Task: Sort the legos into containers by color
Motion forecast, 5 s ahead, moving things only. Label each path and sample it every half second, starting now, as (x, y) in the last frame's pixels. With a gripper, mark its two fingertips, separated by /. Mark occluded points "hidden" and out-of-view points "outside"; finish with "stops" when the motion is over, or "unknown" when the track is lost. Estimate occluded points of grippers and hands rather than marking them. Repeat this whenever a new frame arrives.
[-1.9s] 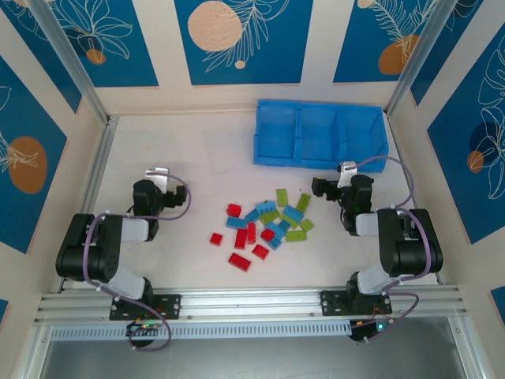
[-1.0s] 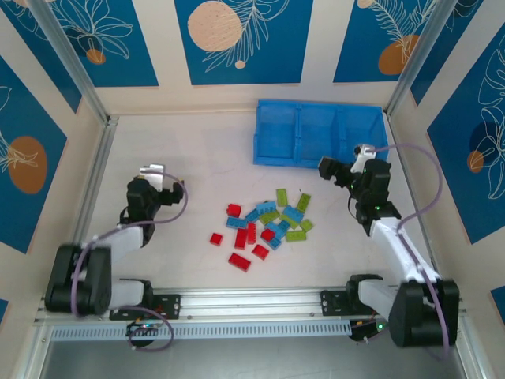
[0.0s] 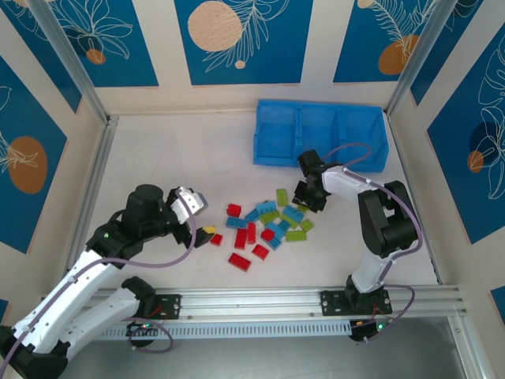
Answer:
long green lego brick: (304, 202) hidden (358, 131) (349, 132) stops
long blue lego brick: (266, 208) (266, 208) (266, 208) (266, 208) (266, 208) (272, 185) (279, 161) (284, 144) (282, 147) stops
robot's left gripper: (197, 199)/(213, 226) (195, 197)/(212, 226) (192, 197)/(210, 225) (195, 189)/(217, 209) (246, 190)/(265, 203) (259, 202)/(270, 212) (264, 207)/(268, 210) (277, 130)/(282, 133) (274, 121)/(284, 127) (252, 136)/(264, 142) (181, 196)/(202, 226)
robot's right gripper: (299, 203)/(308, 207) (331, 164)/(337, 168) (359, 129)/(368, 137) (350, 144)/(362, 155) (302, 206)/(321, 211) (308, 213)/(329, 218) (311, 213)/(331, 218) (315, 210)/(335, 216) (318, 210)/(338, 217) (290, 215)/(312, 215) (233, 218)/(253, 205)

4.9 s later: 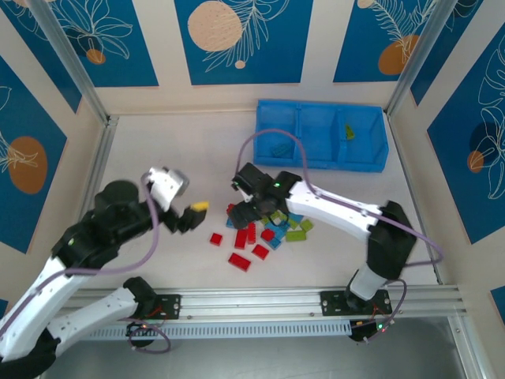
small red lego brick: (234, 210) (234, 210) hidden hidden hidden (308, 138) stops
long green lego brick: hidden (282, 197) (282, 197) (282, 197) (282, 197) (282, 197) (283, 196) (286, 194) (289, 191) hidden (352, 142)
robot's left gripper: (187, 180)/(208, 201) (184, 217)/(200, 249) (187, 218)/(202, 250) (190, 213)/(206, 244) (193, 212)/(209, 243) stops
robot's right gripper: (239, 219)/(259, 207) (226, 213)/(243, 201) (232, 207)/(238, 204) (266, 155)/(273, 154) (315, 130)/(322, 131) (313, 127)/(327, 131) (285, 164)/(302, 165) (273, 192)/(292, 191) (280, 195)/(288, 195) (323, 150)/(331, 153) (362, 124)/(374, 131)

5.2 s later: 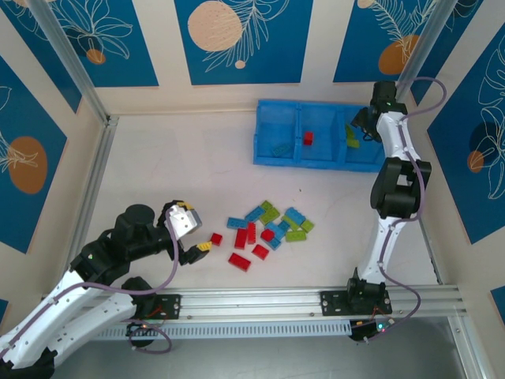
small red lego brick: (267, 235) (267, 235) (267, 235) (267, 235) hidden hidden (316, 144) stops
robot's left gripper: (194, 210)/(210, 241) (191, 209)/(208, 238) (191, 207)/(208, 236) (190, 207)/(208, 235) (190, 207)/(208, 235) (190, 207)/(208, 234) (188, 207)/(206, 235) (185, 209)/(207, 230) (202, 211)/(228, 217) (220, 217)/(245, 224) (227, 219)/(249, 226)
robot's right gripper: (359, 124)/(374, 133) (311, 152)/(329, 159) (266, 225)/(285, 222) (262, 239)/(277, 233) (262, 237)/(271, 233) (278, 200)/(286, 200) (312, 135)/(320, 137) (313, 139)/(329, 143) (292, 204)/(316, 201) (297, 213)/(324, 211) (298, 213)/(325, 212)

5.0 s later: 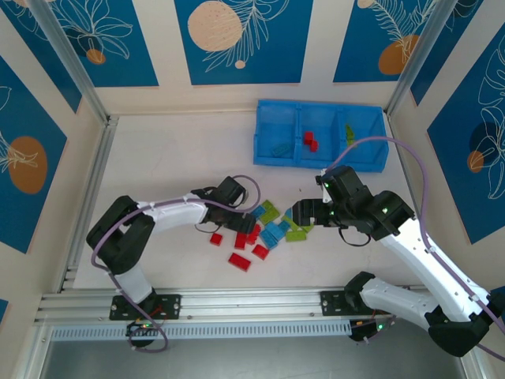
long blue lego brick: hidden (235, 224) hidden (276, 137) (270, 132) (267, 128) stops
small green lego brick: (306, 225) (306, 225) (306, 225) (306, 225) (306, 225) hidden (306, 225) hidden hidden hidden (362, 133)
robot's left gripper: (227, 219)/(249, 226) (230, 218)/(246, 224) (239, 190)/(256, 196) (274, 118)/(291, 125) (264, 110)/(286, 119) (218, 161)/(241, 183) (204, 204)/(220, 232) stops
robot's right gripper: (298, 213)/(325, 212) (298, 213)/(325, 212) (299, 210)/(326, 210) (307, 209)/(333, 213) (308, 210)/(335, 213) (300, 220)/(323, 224) (301, 227)/(319, 229) (304, 227)/(316, 229) (315, 209)/(325, 212) (352, 141)/(360, 146) (356, 131)/(373, 146)

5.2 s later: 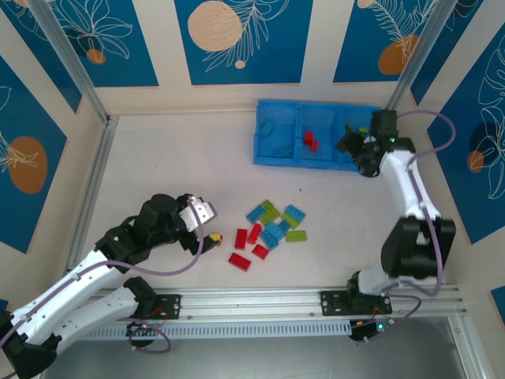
small red lego brick: (216, 239) (216, 239) (216, 239) (216, 239) hidden (261, 212) (266, 208) (273, 201) (281, 194) (303, 158) (309, 141)
robot's left gripper: (200, 204)/(217, 233) (198, 209)/(220, 223) (204, 229)/(227, 234) (211, 235)/(226, 240) (220, 237)/(226, 239) (254, 205)/(257, 215) (267, 214)/(268, 225) (267, 213)/(268, 224) (271, 200)/(275, 232) (243, 190)/(258, 222) (201, 203)/(228, 219)
robot's right gripper: (341, 149)/(359, 164) (267, 217)/(290, 219) (263, 228)/(287, 229) (271, 228)/(295, 231) (274, 221)/(298, 226) (264, 218)/(280, 221) (258, 220)/(268, 221) (260, 219)/(268, 220) (268, 211)/(273, 212) (322, 150)/(327, 153) (317, 130)/(329, 137)

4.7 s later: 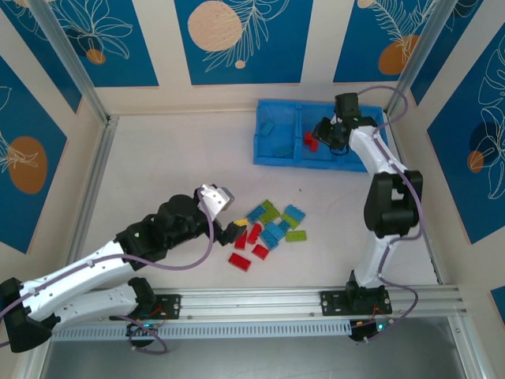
small red lego brick: (315, 137) (305, 144) (305, 144) (305, 144) (305, 144) hidden (305, 144) stops
long blue lego brick: (294, 213) (294, 213) (294, 213) (294, 206) (294, 200) hidden (273, 141) stops
robot's left gripper: (223, 194)/(245, 219) (198, 205)/(226, 219) (202, 207)/(228, 225) (201, 210)/(227, 227) (199, 209)/(225, 226) (194, 213)/(221, 227) (198, 215)/(223, 231) (207, 210)/(230, 230) stops
robot's right gripper: (316, 135)/(324, 139) (310, 152)/(325, 159) (286, 214)/(308, 215) (286, 212)/(297, 214) (285, 188)/(292, 189) (266, 136)/(278, 139) (275, 172)/(294, 177) (295, 237)/(313, 252) (289, 230)/(306, 247) (293, 238)/(299, 245) (324, 201)/(326, 204)

